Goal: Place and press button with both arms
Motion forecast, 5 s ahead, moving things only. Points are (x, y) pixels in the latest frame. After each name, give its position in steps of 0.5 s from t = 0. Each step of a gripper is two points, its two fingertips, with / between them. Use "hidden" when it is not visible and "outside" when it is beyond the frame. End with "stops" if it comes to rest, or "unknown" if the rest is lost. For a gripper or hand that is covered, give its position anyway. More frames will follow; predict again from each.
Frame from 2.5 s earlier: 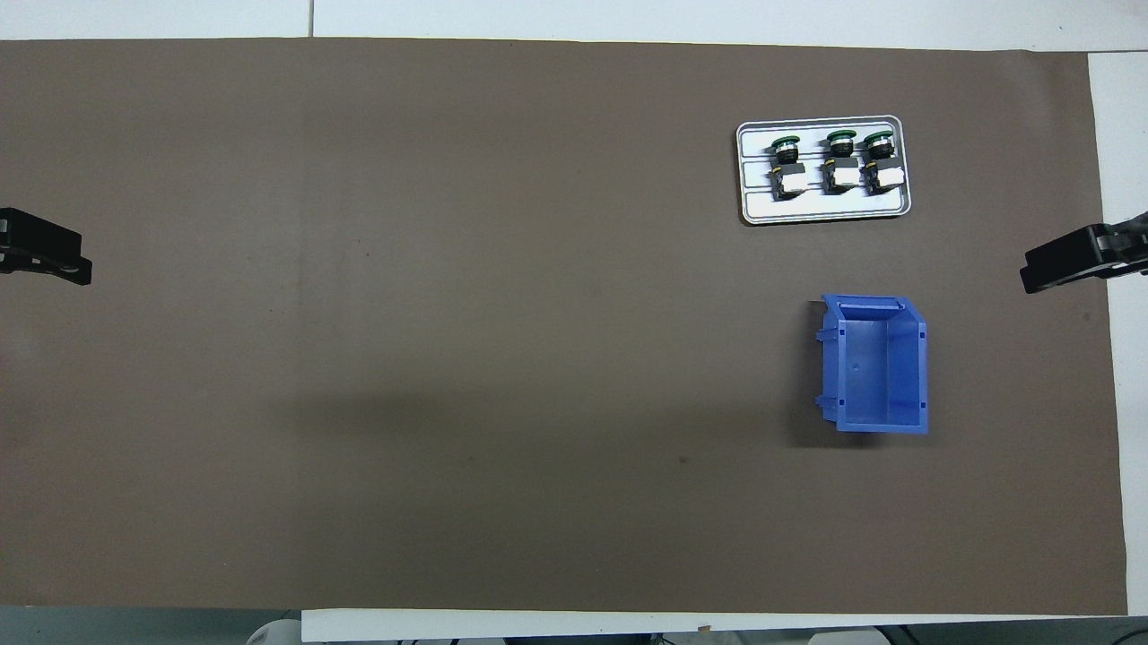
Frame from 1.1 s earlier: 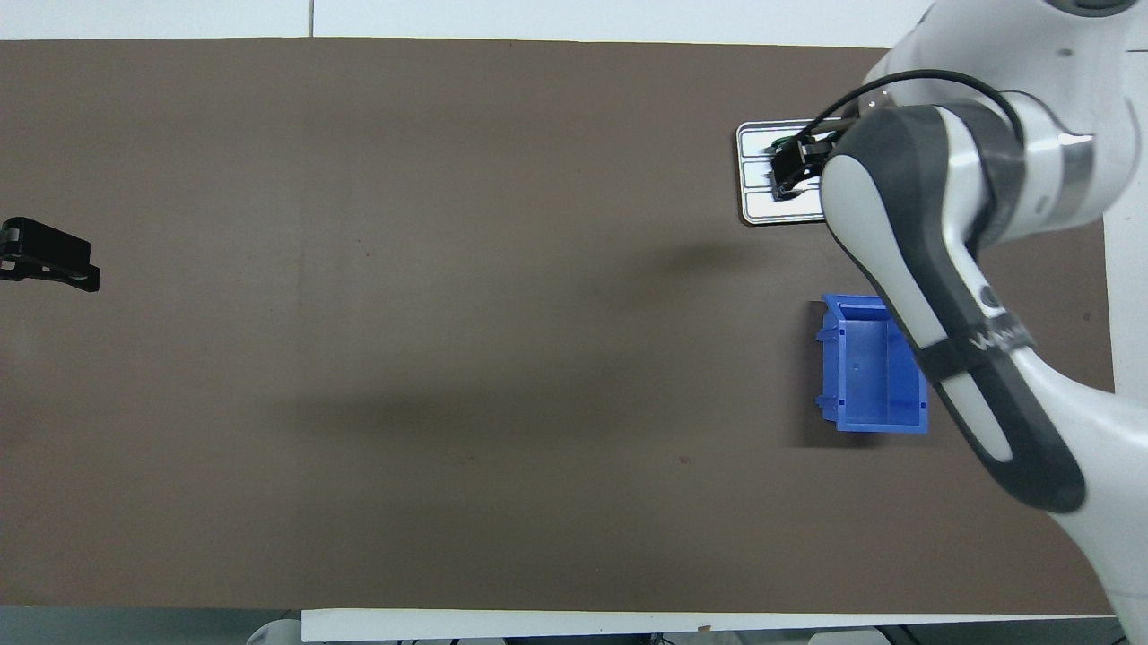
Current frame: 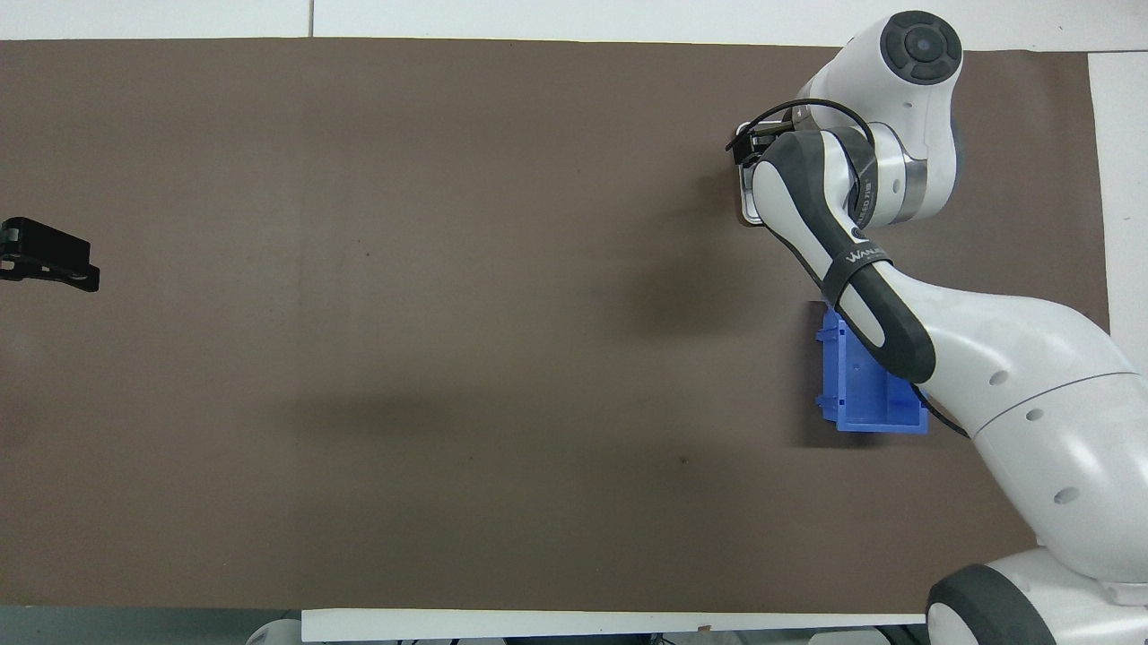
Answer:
robot's right gripper: (805, 153)/(746, 162) (806, 160)/(748, 170) (812, 161)/(756, 172) (798, 171)/(768, 177) (794, 175)/(767, 181) (693, 253)/(660, 252) (560, 343)/(531, 330) (519, 369)/(502, 345) (519, 366)/(516, 338) (521, 365)/(519, 338) (521, 381)/(516, 327)

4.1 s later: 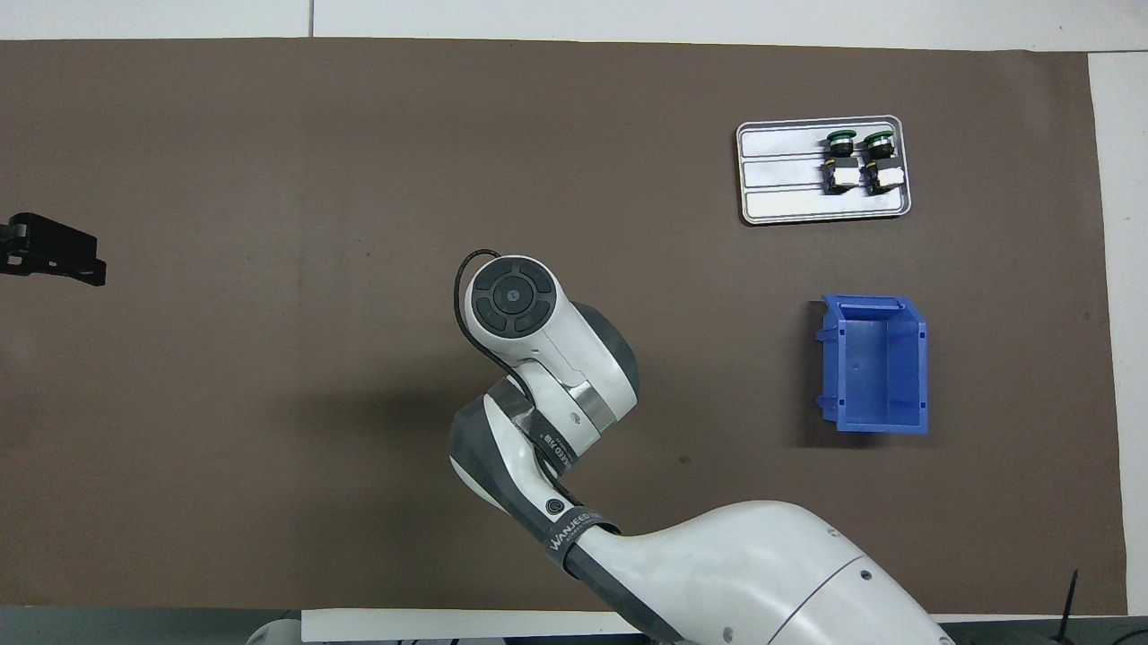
robot's left gripper: (90, 273)/outside (90, 271)/outside (89, 271)/outside (114, 281)/(13, 318) (271, 297)/(200, 362) (409, 298)/(374, 371) (491, 295)/(476, 363) (521, 313)/(515, 376) (523, 319)/(521, 380) (531, 330)/(530, 374) (531, 341)/(531, 362)
robot's right gripper: (521, 365)/(519, 338) (521, 367)/(519, 339) (520, 386)/(515, 325) (607, 332)/(583, 262) (801, 284)/(734, 233) (1010, 253)/(917, 235) (1109, 265)/(1002, 271) (1119, 272)/(1013, 277) stops

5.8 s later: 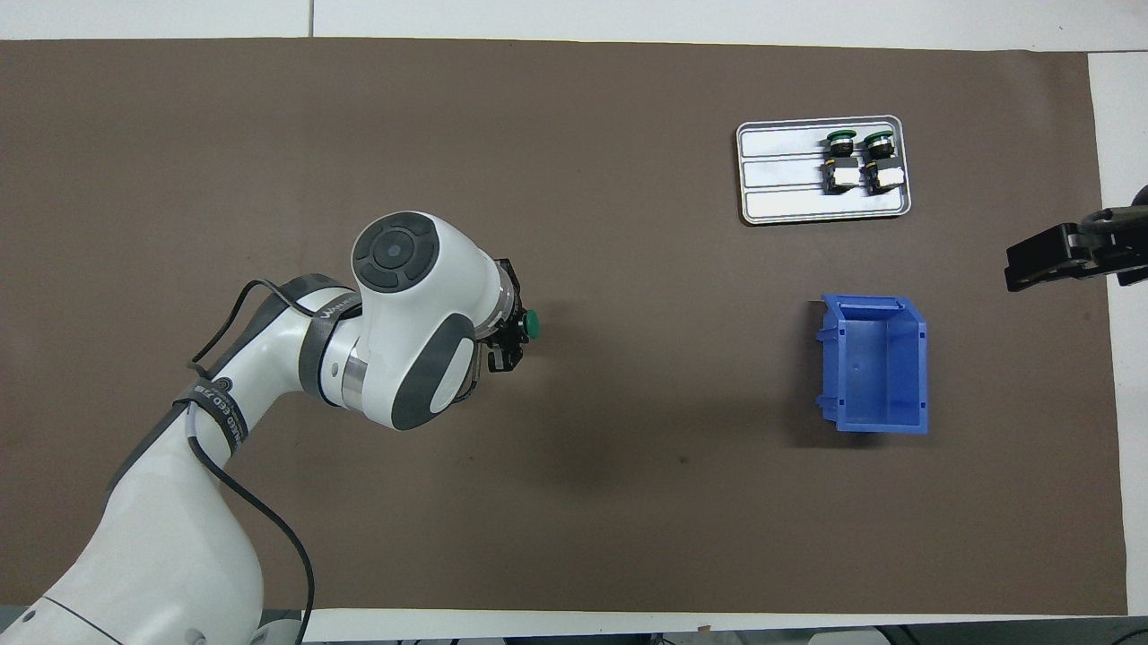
green push button: (513, 328) (519, 318) (520, 308) (513, 316) (493, 332) (493, 335) (493, 336) (493, 335) (489, 337) stops
robot's left gripper: (517, 313)/(518, 335) (519, 302)/(518, 324) (527, 295)/(528, 317) (518, 301)/(518, 324) (499, 318)/(500, 341) (494, 319)/(496, 341) (497, 320)/(500, 343) (497, 318)/(500, 341) (492, 320)/(495, 342) stops

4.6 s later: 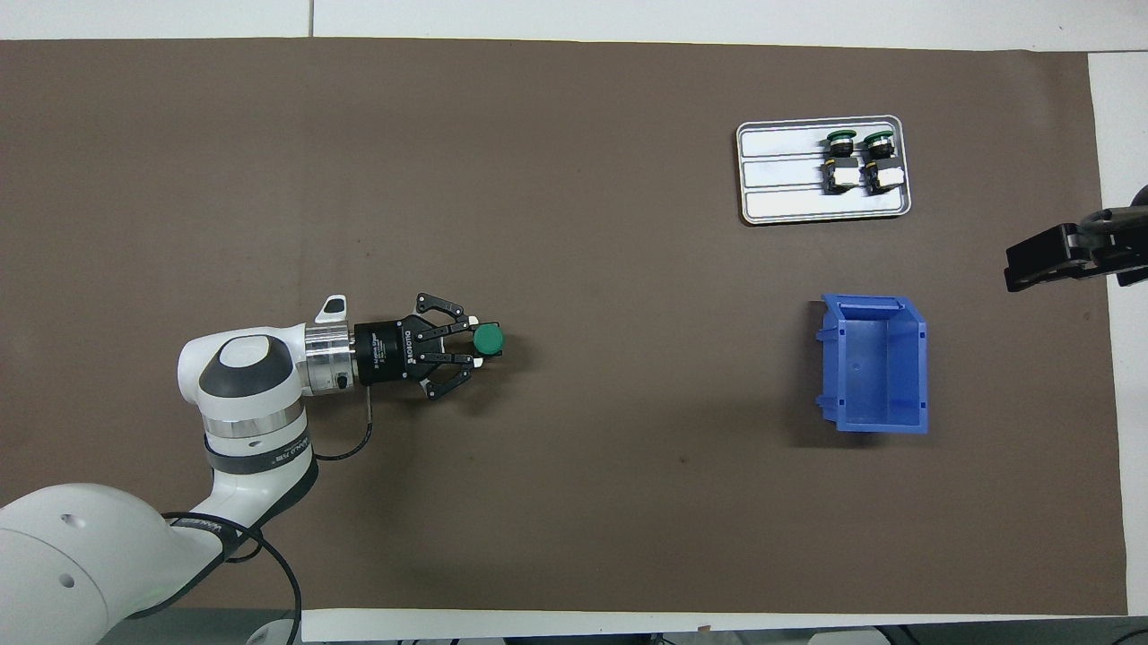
robot's left gripper: (492, 323)/(495, 346) (490, 320)/(494, 351) (483, 310)/(489, 354) (470, 294)/(479, 360) (427, 297)/(426, 368) (391, 287)/(375, 357) (371, 276)/(337, 340) (381, 273)/(324, 321) (415, 301)/(343, 321) (462, 311)/(404, 320) (466, 334)/(465, 334)

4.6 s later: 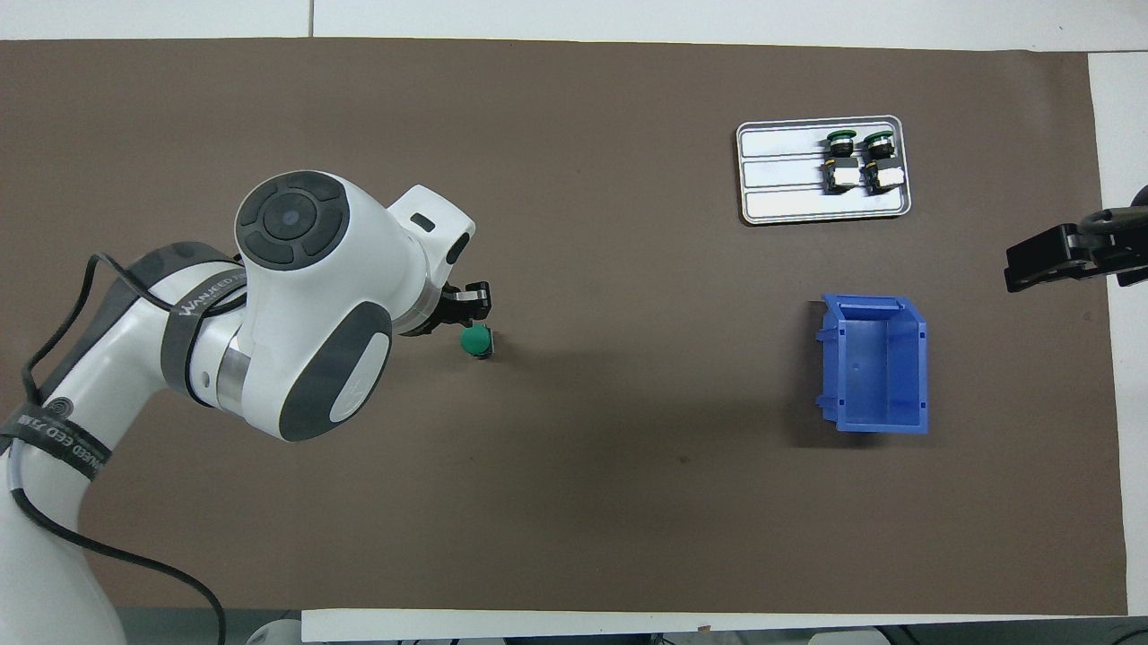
robot's left gripper: (465, 315)/(424, 323) (468, 338)/(468, 338) (469, 340)/(468, 340) (473, 339)/(472, 340) (474, 340)/(474, 340) (469, 330)/(461, 331) (413, 298)/(353, 313) (243, 299)/(157, 314) (166, 325)/(71, 335) (111, 334)/(7, 345) (36, 328)/outside

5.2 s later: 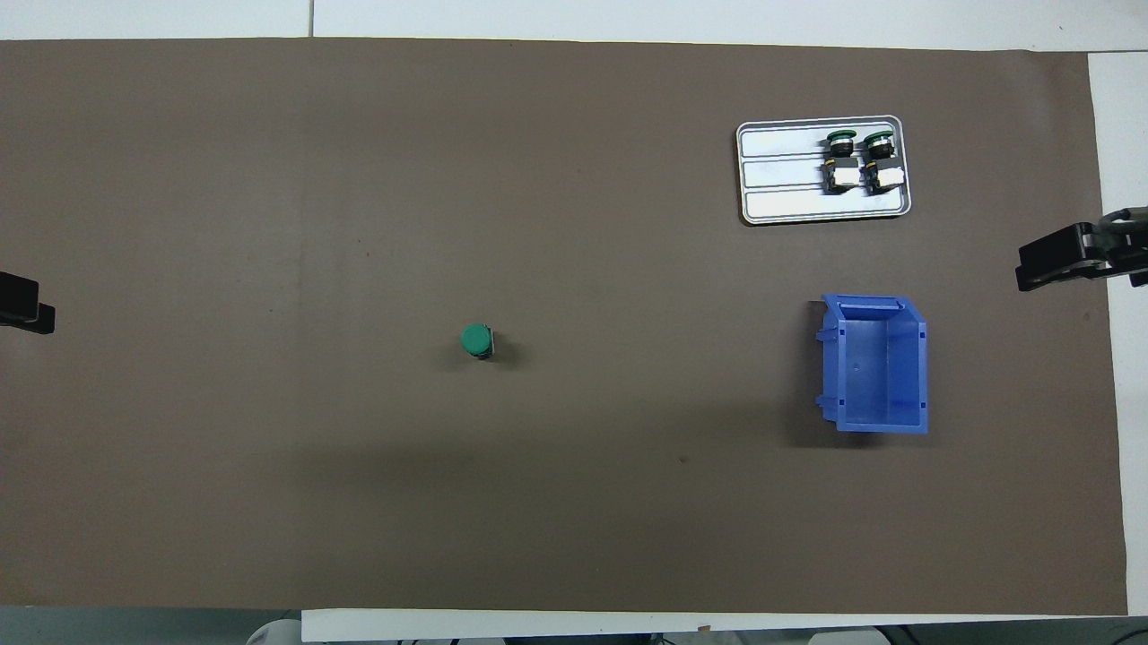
green push button: (477, 340) (477, 340) (477, 340) (477, 340) hidden hidden hidden hidden (898, 298) (890, 326) (878, 339)
robot's left gripper: (36, 321)/outside (23, 303)/outside (2, 300)/outside (19, 295)/outside (21, 296)/outside (12, 297)/outside (3, 298)/outside stops
robot's right gripper: (1129, 274)/(1023, 279) (1071, 262)/(970, 278) (733, 279)/(641, 290) (530, 296)/(453, 302) (513, 318)/(447, 326) (508, 337)/(447, 347) (497, 344)/(472, 348) (640, 281)/(610, 284) (919, 312)/(889, 315) (911, 341)/(883, 344) (891, 348)/(866, 351)

